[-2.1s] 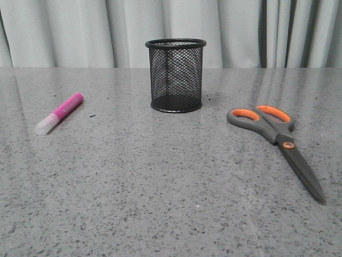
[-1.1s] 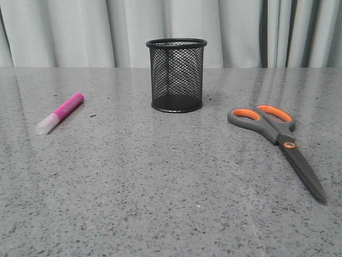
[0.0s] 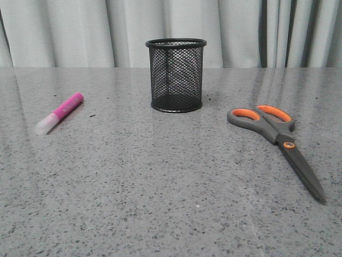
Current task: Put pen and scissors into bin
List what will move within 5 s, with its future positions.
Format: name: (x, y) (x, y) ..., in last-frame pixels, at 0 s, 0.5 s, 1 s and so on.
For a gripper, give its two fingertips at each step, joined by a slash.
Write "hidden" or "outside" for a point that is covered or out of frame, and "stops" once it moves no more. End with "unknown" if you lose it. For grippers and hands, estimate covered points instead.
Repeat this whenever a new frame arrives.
pink pen: (60, 114) (60, 114) (60, 114) (60, 114) (60, 114) (60, 114) (82, 50) (144, 23) (178, 24) (168, 65) (171, 65)
robot's left gripper: outside outside outside (14, 43)/(37, 40) (57, 96)/(77, 96) (62, 111)/(82, 113) (96, 44)/(101, 43) outside outside outside outside

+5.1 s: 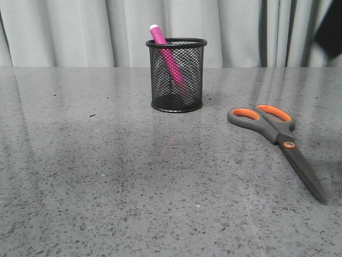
grey and orange scissors: (280, 139) (280, 139) (280, 139) (280, 135) hidden (164, 1) (164, 11) (180, 27) (187, 34) (187, 35) (180, 31)
robot's right gripper: (330, 33)/outside (256, 124)/(302, 118) (248, 145)/(294, 141) (268, 146)/(286, 144) outside outside outside (171, 7)/(182, 8) (178, 25)/(189, 27) (179, 26)/(190, 28) (176, 15)/(187, 18)

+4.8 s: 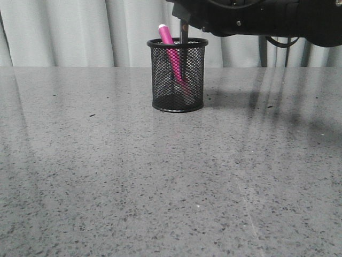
pink pen: (177, 64) (168, 64) (165, 65) (162, 67) (159, 67) stops
grey and orange scissors: (184, 28) (175, 36) (169, 38) (164, 39) stops
black mesh bin: (178, 75) (169, 75) (166, 76) (165, 76) stops
robot's right gripper: (177, 9)/(188, 11) (165, 25)/(176, 27) (160, 26)/(174, 30) (152, 28)/(174, 34) outside outside stops

